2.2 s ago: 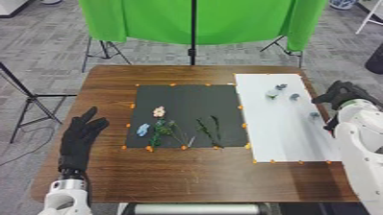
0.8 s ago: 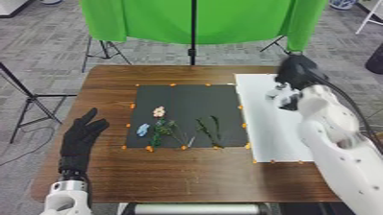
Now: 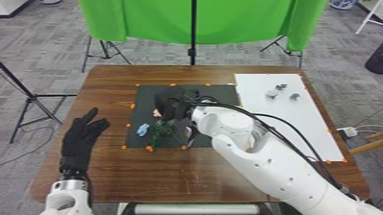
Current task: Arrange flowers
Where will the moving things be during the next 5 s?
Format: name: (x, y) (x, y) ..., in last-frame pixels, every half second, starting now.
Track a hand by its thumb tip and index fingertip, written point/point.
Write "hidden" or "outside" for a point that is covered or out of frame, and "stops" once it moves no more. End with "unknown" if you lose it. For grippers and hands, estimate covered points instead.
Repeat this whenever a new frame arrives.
right hand: (160, 115)/(160, 112) (161, 122)/(159, 117) (161, 124)/(158, 118) (163, 125)/(160, 119) (164, 125)/(161, 118) (164, 120)/(164, 112) (164, 113)/(167, 105) (230, 68)/(241, 62) (264, 88)/(274, 85) (280, 81)/(293, 81) (271, 88)/(282, 86)

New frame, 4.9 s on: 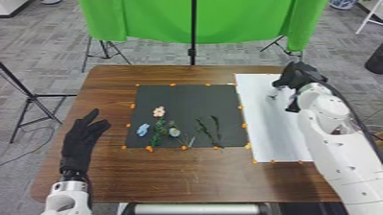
round whitish-blue flower: (272, 94) hidden hidden hidden hidden (186, 116) (188, 119) (191, 122) stops
right hand: (273, 84)/(285, 84) (264, 102)/(269, 96) (252, 94)/(256, 87) (230, 96)/(234, 88) (209, 108)/(211, 99) (187, 119)/(187, 110) (189, 101)/(194, 93) (212, 81)/(223, 75) (284, 85)/(298, 84) (285, 97)/(297, 93) (283, 99)/(295, 94)

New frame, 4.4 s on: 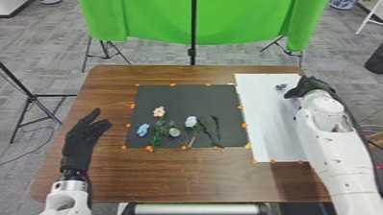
small grey-blue flower: (294, 97) hidden hidden hidden hidden hidden hidden hidden (209, 122) stops
right hand: (285, 96)/(297, 93) (283, 98)/(296, 94) (281, 100)/(294, 95) (280, 102)/(291, 96) (277, 100)/(281, 94) (248, 106)/(250, 100) (219, 112)/(219, 106) (206, 118)/(206, 112) (204, 116)/(208, 107) (232, 103)/(240, 95) (271, 88)/(282, 84)

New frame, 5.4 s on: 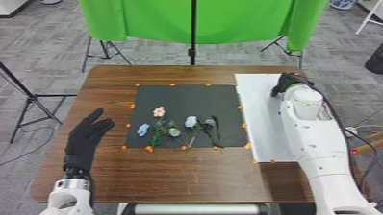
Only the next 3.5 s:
left hand: (101, 109)/(111, 120) (101, 109)/(111, 120) (102, 109)/(111, 120) (102, 109)/(111, 120) (102, 109)/(111, 120) (102, 109)/(112, 120) (105, 107)/(113, 118) (109, 103)/(117, 115)
right hand: (272, 95)/(281, 88) (275, 95)/(279, 90) (248, 111)/(250, 106) (227, 124)/(229, 118) (223, 118)/(226, 112) (252, 82)/(255, 86) (320, 52)/(308, 64) (289, 91)/(281, 101)

